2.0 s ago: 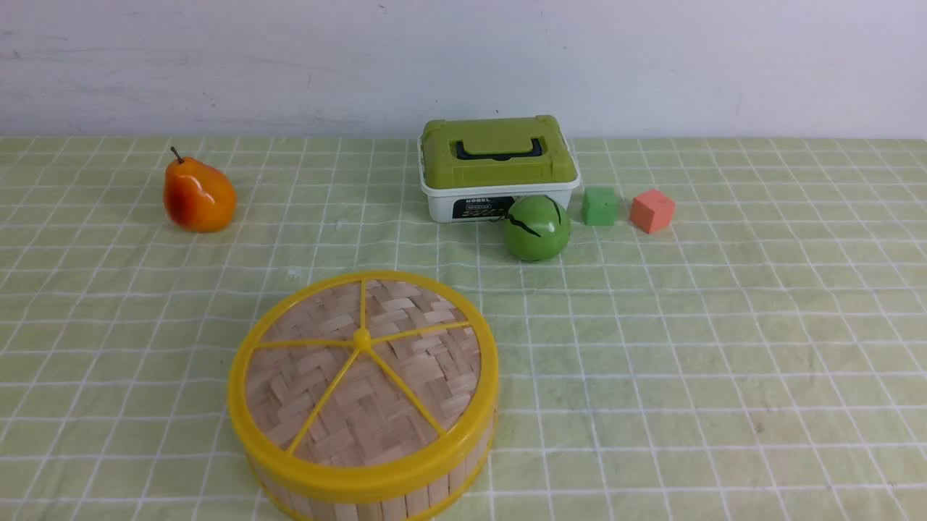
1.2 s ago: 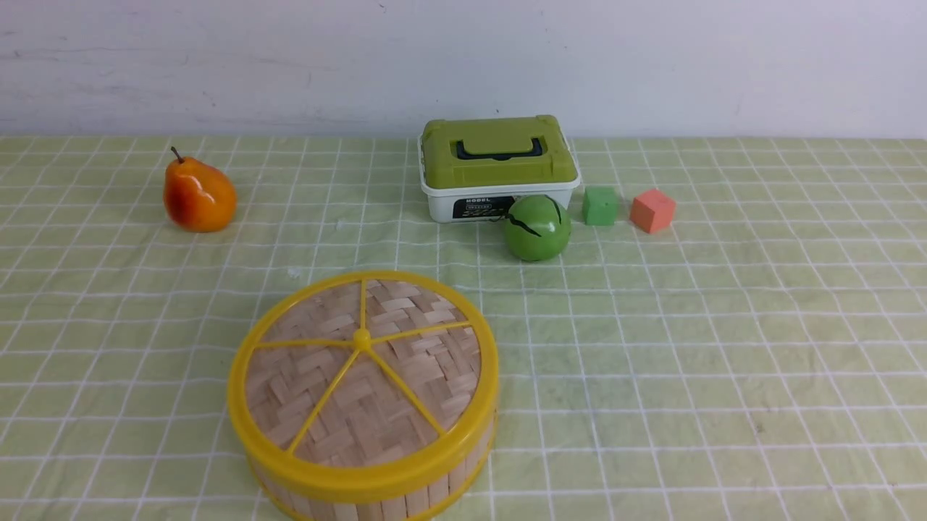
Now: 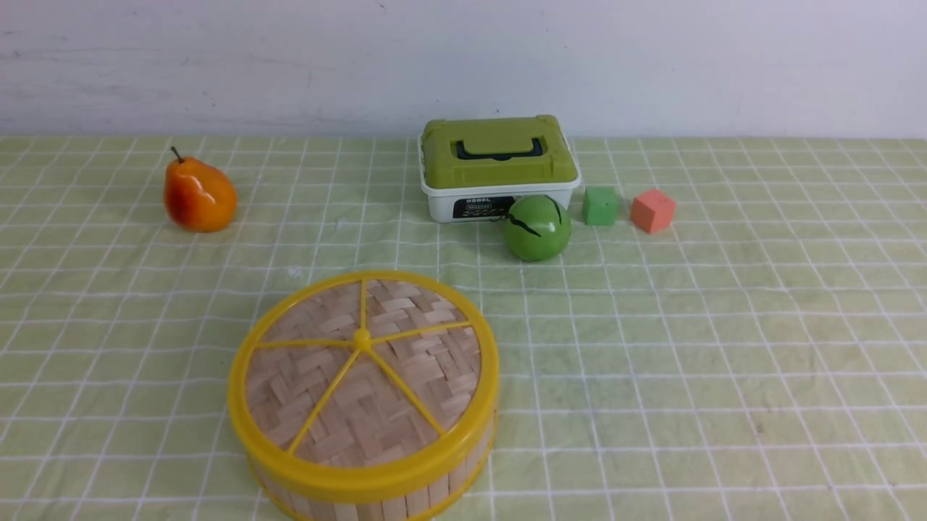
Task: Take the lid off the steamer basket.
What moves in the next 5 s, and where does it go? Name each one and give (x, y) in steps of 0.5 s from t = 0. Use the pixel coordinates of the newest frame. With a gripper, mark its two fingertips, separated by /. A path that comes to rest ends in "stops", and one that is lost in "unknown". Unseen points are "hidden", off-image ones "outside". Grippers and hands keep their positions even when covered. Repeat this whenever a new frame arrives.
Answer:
yellow-rimmed woven steamer lid: (364, 379) (364, 379) (364, 379) (364, 379) (364, 379) (364, 379) (364, 379) (365, 379) (429, 276) (605, 231) (717, 398)
robot's right gripper: outside outside outside outside (689, 229)/(690, 228) (408, 274)/(424, 260) (350, 348)/(388, 311) (352, 348)/(366, 335) (358, 248)/(366, 240) (697, 181)/(708, 175) (698, 370)/(707, 366)

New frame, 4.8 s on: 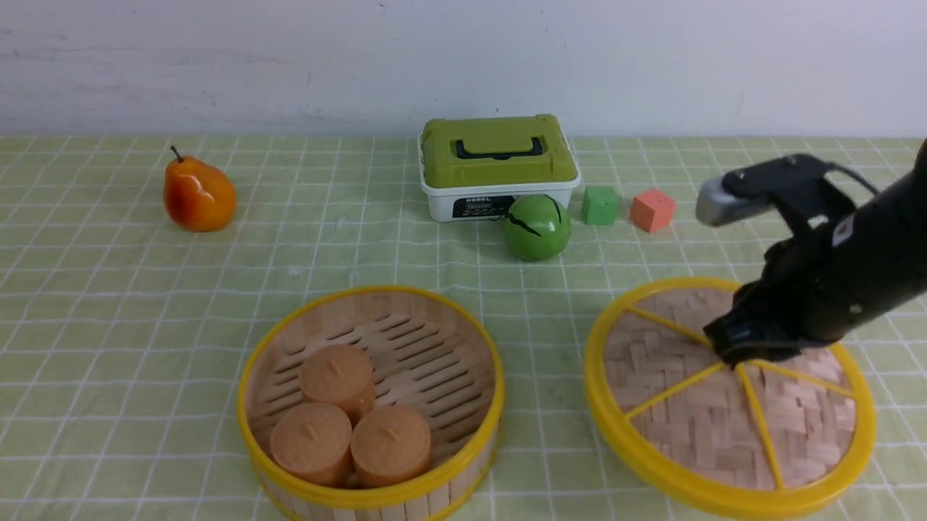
yellow-rimmed woven steamer lid: (730, 395) (697, 403) (687, 405) stops
robot's right gripper: (726, 343)/(736, 340) (675, 367)/(697, 359) (783, 219)/(829, 199) outside outside outside outside outside stops

